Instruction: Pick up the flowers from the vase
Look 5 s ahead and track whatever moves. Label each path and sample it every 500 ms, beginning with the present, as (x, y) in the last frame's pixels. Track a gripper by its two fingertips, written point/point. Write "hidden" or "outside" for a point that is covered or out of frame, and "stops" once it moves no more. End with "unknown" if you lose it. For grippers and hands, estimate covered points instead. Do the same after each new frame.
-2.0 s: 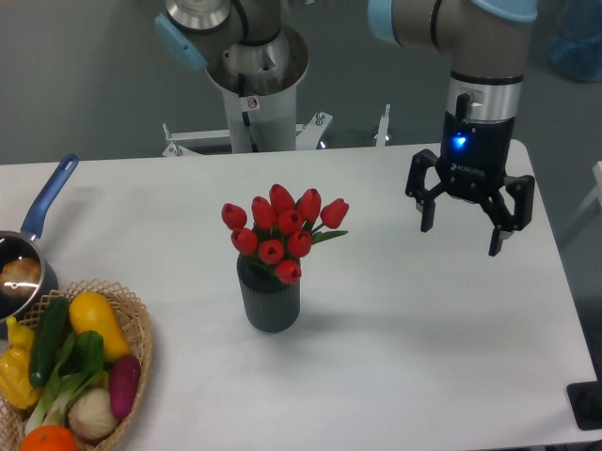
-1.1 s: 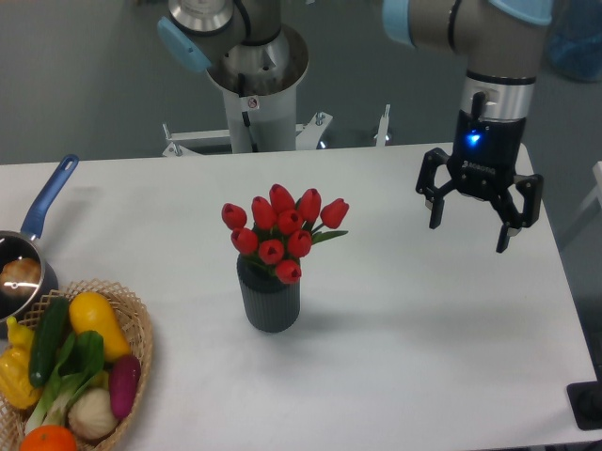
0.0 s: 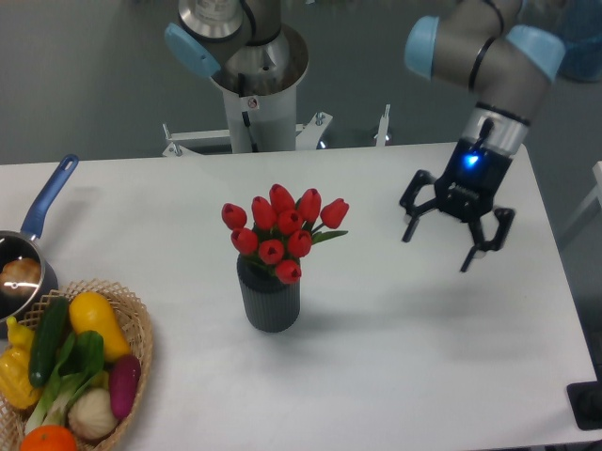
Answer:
red tulip bouquet: (279, 241) (279, 241) (279, 241) (279, 241) (278, 241) (275, 242) (273, 244) (268, 249) stops
gripper: (458, 270)/(405, 242) (408, 276)/(361, 245) (374, 254)/(329, 219) (350, 255)/(307, 218) (334, 257)/(294, 218) (320, 262)/(281, 222) (307, 267)/(268, 225) (292, 273)/(255, 229) (276, 280)/(241, 235) (276, 279)/(246, 241) (276, 277)/(250, 245)

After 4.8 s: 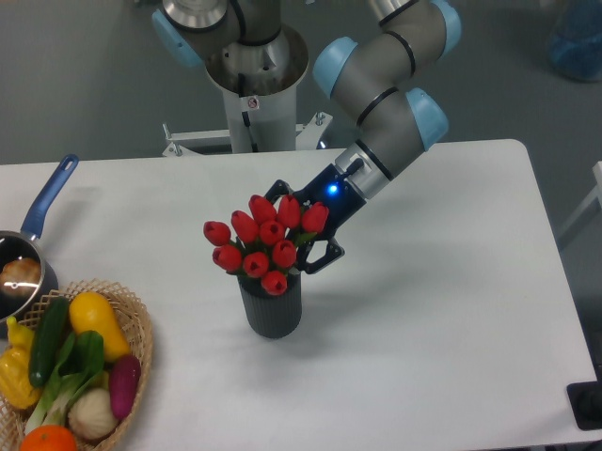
red tulip bouquet: (265, 252) (264, 251) (269, 249) (274, 245) (278, 237) (284, 223) (290, 210) (295, 196) (292, 178) (291, 162) (314, 152)
gripper: (277, 278)/(250, 244) (275, 275)/(252, 247) (276, 273)/(257, 251) (280, 270)/(264, 252) (283, 264)/(265, 245) (292, 254)/(272, 234) (296, 239)/(275, 220) (305, 229)/(283, 210) (301, 210)/(277, 190) (295, 198)/(271, 177) (308, 187)/(283, 165)

